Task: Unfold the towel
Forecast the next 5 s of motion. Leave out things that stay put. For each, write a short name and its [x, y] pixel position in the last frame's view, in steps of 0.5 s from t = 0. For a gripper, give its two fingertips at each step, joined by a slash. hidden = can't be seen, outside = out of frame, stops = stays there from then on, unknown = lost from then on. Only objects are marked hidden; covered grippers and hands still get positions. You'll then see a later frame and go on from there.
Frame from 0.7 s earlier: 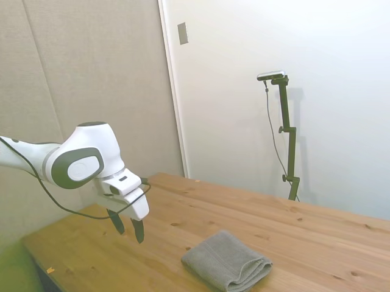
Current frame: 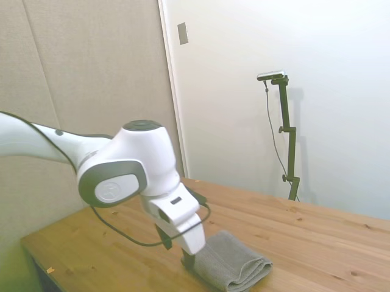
gray towel: [227, 262] [227, 262] [227, 262] [227, 262] [227, 262] [226, 261] [223, 254] [212, 244] [200, 247] [197, 252] [197, 252]
gripper: [189, 266]/[170, 247] outside/[218, 266] outside/[215, 270] outside/[207, 267] [227, 284]/[211, 266] [224, 268]/[220, 263] [205, 212]/[205, 212] [179, 187]/[179, 187] [160, 196]/[160, 196] [162, 193]/[153, 192] [169, 200]/[152, 195]

